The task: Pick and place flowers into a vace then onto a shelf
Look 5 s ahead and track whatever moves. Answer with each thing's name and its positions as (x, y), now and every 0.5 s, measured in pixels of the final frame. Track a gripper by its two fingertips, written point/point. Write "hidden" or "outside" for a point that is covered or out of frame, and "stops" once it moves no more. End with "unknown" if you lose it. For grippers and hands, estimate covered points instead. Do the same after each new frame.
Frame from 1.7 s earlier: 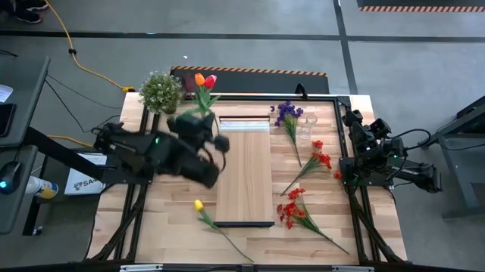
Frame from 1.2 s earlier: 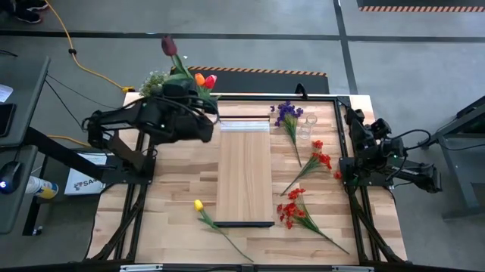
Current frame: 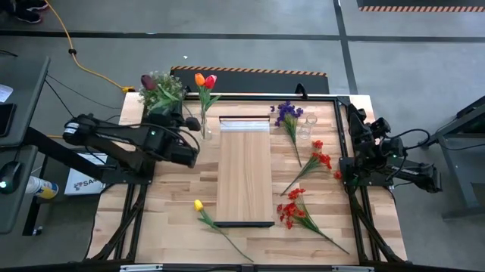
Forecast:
dark purple tulip: (173, 104) (172, 104) (171, 104) (174, 106) (177, 108) (181, 110) (180, 109) (178, 108) (176, 101) (178, 98) (184, 101)
robot's left gripper: (180, 101)/(180, 101) (179, 104)/(179, 104) (178, 101)/(178, 101) (183, 103)/(183, 103) (187, 107)/(187, 107) (187, 107)/(187, 107) (190, 108)/(190, 108) (187, 106)/(187, 106) (177, 100)/(177, 100) (189, 99)/(189, 99) (195, 103)/(195, 103)

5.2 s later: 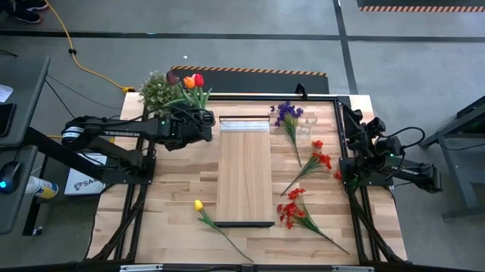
dark purple tulip: (187, 102) (190, 105) (188, 113) stops
robot's left gripper: (194, 105)/(198, 105) (197, 110)/(203, 110) (200, 115)/(206, 116) (207, 115)/(213, 117) (212, 157)/(215, 162) (211, 212)/(215, 215) (195, 235)/(201, 234) (193, 222)/(199, 221) (189, 213)/(196, 212) (197, 215)/(203, 213) (198, 214)/(203, 212)
robot's right gripper: (345, 114)/(344, 105) (346, 115)/(344, 106) (347, 116)/(344, 107) (348, 116)/(346, 107) (349, 117)/(345, 107) (349, 117)/(346, 107) (351, 118)/(347, 108) (353, 119)/(348, 108) stops

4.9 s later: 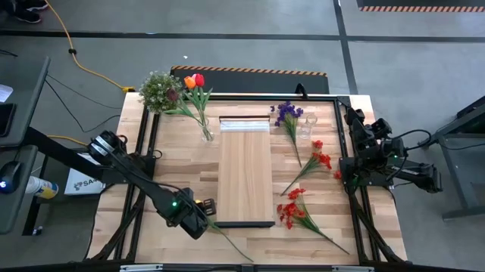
yellow tulip: (218, 228) (218, 228) (216, 230) (213, 229) (209, 228) (205, 227) (201, 226) (199, 225) (199, 219) (200, 211) (204, 190)
robot's left gripper: (196, 215)/(202, 214) (197, 214)/(202, 212) (196, 215)/(201, 214) (194, 214)/(200, 213) (188, 211)/(194, 210) (187, 211)/(193, 209) (186, 207)/(187, 207) (184, 204)/(185, 204) (190, 187)/(190, 186) (189, 185)/(190, 185) (206, 162)/(207, 162)

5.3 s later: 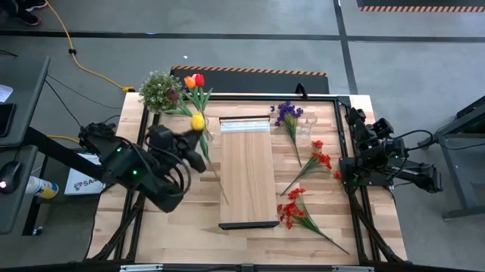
yellow tulip: (208, 153) (203, 105) (201, 98) (199, 95) (198, 94) (197, 93) (199, 95) (201, 100) (202, 101) (203, 104) (204, 107)
robot's left gripper: (202, 127)/(202, 128) (194, 83)/(195, 84) (190, 71)/(191, 71) (190, 75)/(191, 75) (188, 74)/(190, 74) (186, 69)/(187, 69) (189, 72)/(190, 72) (193, 78)/(194, 78) (194, 80)/(196, 80) (195, 85)/(199, 86) (198, 90)/(202, 90)
robot's right gripper: (358, 119)/(352, 108) (358, 119)/(352, 108) (358, 111)/(356, 102) (359, 107)/(358, 99) stops

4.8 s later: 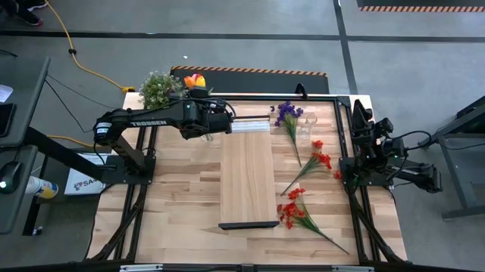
yellow tulip: (203, 106) (206, 109) (208, 111) (209, 113) stops
robot's left gripper: (196, 89)/(201, 89) (201, 92)/(205, 93) (205, 100)/(209, 101) (206, 104)/(211, 105) (217, 107)/(222, 109) (222, 139)/(226, 143) (220, 152)/(224, 156) (213, 155)/(217, 158) (207, 156)/(211, 159) stops
robot's right gripper: (356, 107)/(356, 99) (356, 108)/(356, 100) (356, 110)/(355, 101) (356, 110)/(355, 101) (358, 111)/(356, 102) (357, 117)/(359, 103) (348, 122)/(350, 107) (335, 143)/(332, 132) (343, 164)/(341, 156) (332, 189)/(330, 181) (334, 217)/(332, 209)

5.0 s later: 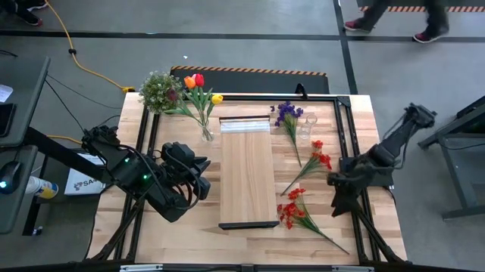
robot's left gripper: (207, 158)/(210, 162) (207, 162)/(210, 166) (208, 168)/(211, 172) (207, 170)/(211, 173) (207, 170)/(211, 174) (207, 171)/(211, 175) stops
robot's right gripper: (334, 217)/(332, 209) (334, 236)/(333, 226) (329, 243)/(328, 231) (325, 241)/(325, 229) (322, 241)/(323, 229) (319, 234)/(321, 223) (320, 240)/(322, 228) (316, 238)/(319, 227) (315, 234)/(318, 224) (315, 227)/(316, 224) (313, 229)/(314, 229)

